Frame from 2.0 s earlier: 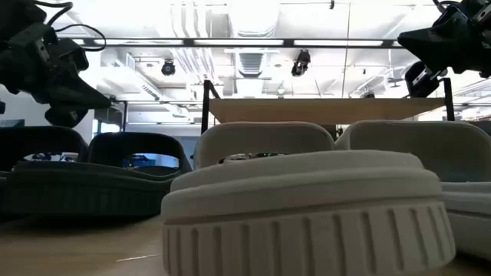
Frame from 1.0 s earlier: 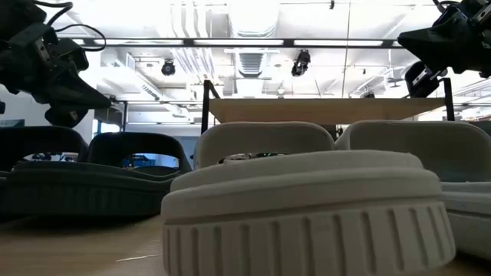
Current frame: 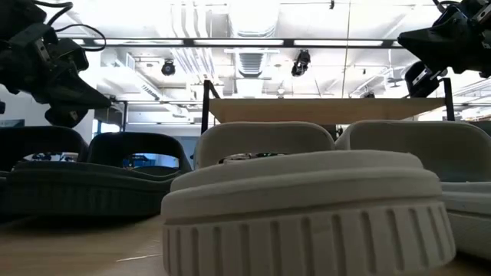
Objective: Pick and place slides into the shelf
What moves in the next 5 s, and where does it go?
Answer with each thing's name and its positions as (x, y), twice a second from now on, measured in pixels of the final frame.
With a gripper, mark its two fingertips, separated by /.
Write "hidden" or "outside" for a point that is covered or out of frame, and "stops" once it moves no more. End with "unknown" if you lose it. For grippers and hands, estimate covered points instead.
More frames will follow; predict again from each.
robot's right gripper: (399, 39)/(399, 39) (398, 37)/(398, 37) (401, 1)/(401, 1) outside outside outside outside outside outside outside outside

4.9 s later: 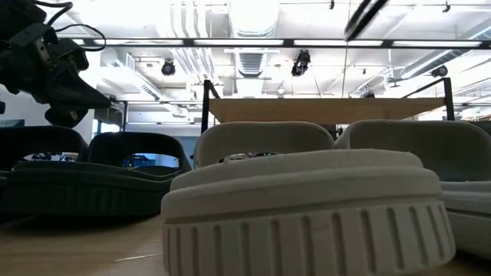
black slide sandal: hidden hidden hidden hidden hidden (459, 89) (389, 42) (318, 56) (311, 80) (306, 90) (305, 90)
robot's right gripper: outside outside outside outside outside outside (344, 34)/(344, 34) (297, 64)/(297, 64) (297, 91)/(296, 91) (297, 96)/(297, 95) (301, 97)/(301, 90)

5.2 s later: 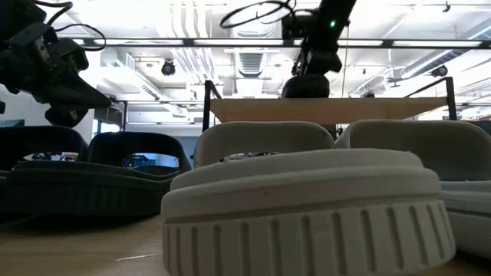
robot's right gripper: (302, 86)/(301, 78) (370, 35)/(363, 34) outside outside outside outside outside outside outside (443, 77)/(443, 77) (359, 29)/(359, 29)

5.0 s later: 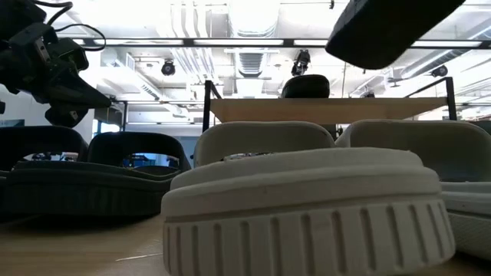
black slide sandal: (391, 23) (382, 55) (367, 81) (369, 87) (364, 87) (368, 87) stops
robot's right gripper: (359, 29)/(359, 29) (359, 61)/(359, 61) (346, 80)/(346, 80) (343, 96)/(343, 95) (342, 99)/(342, 94) (345, 93)/(345, 85) (360, 96)/(359, 91) (352, 68)/(353, 64) (391, 48)/(390, 54) (416, 64)/(416, 64) (409, 82)/(409, 82)

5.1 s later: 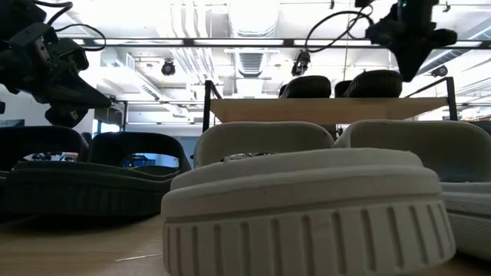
white slide sandal: (434, 182) (434, 182) (434, 182) (434, 182) (434, 182) (434, 182) (434, 182) (434, 182) (430, 180) (429, 164) (431, 137)
robot's right gripper: (404, 84)/(404, 84) (379, 92)/(379, 92) (381, 89)/(381, 89) (400, 49)/(400, 49) (428, 25)/(427, 28) outside/(463, 24) outside/(450, 45) (427, 121)/(411, 99) (387, 160)/(378, 134) (370, 151)/(370, 150) (405, 126)/(405, 126)

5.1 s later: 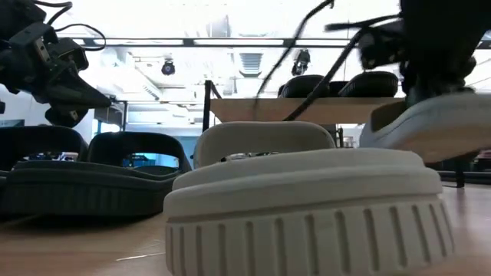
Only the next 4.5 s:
white slide sandal: (431, 132) (439, 147) (444, 149) (450, 162) (454, 170) (454, 170) (454, 170) (450, 170) (432, 171) (428, 172)
robot's right gripper: (408, 121)/(408, 121) (413, 132)/(413, 132) (433, 143)/(428, 128) (465, 151)/(455, 134) outside outside outside outside outside (444, 76)/(444, 76)

